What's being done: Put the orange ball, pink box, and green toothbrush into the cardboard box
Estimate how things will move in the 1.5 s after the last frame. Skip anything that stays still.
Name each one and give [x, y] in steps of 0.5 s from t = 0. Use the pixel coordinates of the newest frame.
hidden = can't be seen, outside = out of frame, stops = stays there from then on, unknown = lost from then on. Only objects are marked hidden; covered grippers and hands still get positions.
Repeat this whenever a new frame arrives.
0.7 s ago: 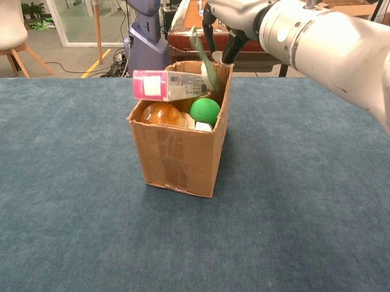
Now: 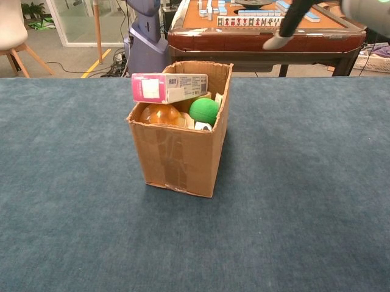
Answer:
robot's right hand: [260, 14] [382, 31] outside outside

